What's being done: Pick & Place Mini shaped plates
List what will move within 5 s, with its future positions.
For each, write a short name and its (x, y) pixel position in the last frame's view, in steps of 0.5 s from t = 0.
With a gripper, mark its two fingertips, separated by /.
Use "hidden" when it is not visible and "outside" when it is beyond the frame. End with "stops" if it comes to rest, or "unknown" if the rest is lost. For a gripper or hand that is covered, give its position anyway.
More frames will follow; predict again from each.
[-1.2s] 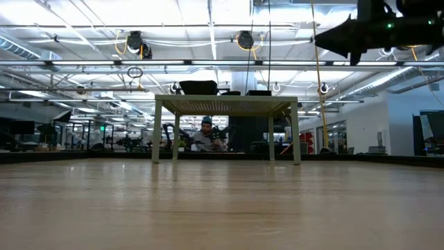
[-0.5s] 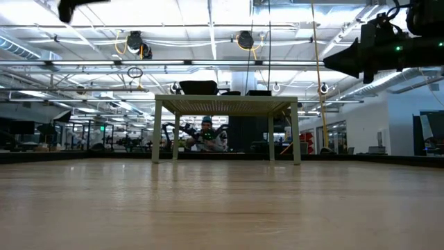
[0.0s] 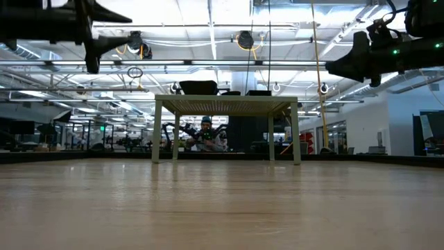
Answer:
robot's left gripper: (134, 37)/(132, 19) (130, 51)/(127, 35) (131, 56)/(128, 40) (130, 54)/(127, 39) (116, 30)/(110, 13) (111, 24)/(104, 7) stops
robot's right gripper: (326, 67)/(329, 70) (330, 68)/(334, 72) (333, 71)/(337, 75) (333, 71)/(338, 74) (339, 89)/(344, 92) (340, 96)/(344, 98) stops

